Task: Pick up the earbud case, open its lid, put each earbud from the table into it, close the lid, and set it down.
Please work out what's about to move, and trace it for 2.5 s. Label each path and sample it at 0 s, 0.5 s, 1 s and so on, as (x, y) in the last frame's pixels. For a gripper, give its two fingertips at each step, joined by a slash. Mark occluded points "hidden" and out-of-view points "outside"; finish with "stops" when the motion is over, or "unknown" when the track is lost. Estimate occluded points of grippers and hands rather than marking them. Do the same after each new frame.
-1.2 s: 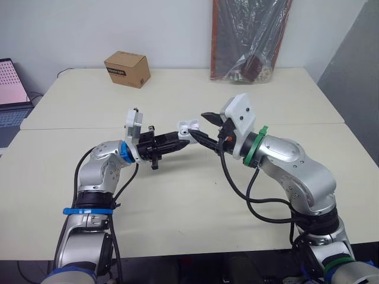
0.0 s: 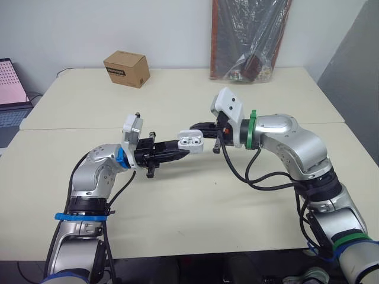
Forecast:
white earbud case: (191, 142) (190, 142) (188, 140) (189, 148) (191, 153) (186, 154)
left gripper: (190, 151)/(188, 144) (189, 149)/(187, 142) (188, 145)/(185, 139) (190, 152)/(188, 147) (192, 157)/(190, 152) (185, 160)/(177, 153)
right gripper: (189, 129)/(191, 127) (190, 129)/(191, 127) (199, 133)/(200, 131) (213, 145)/(214, 143) (221, 154)/(222, 151) (220, 154)/(221, 152)

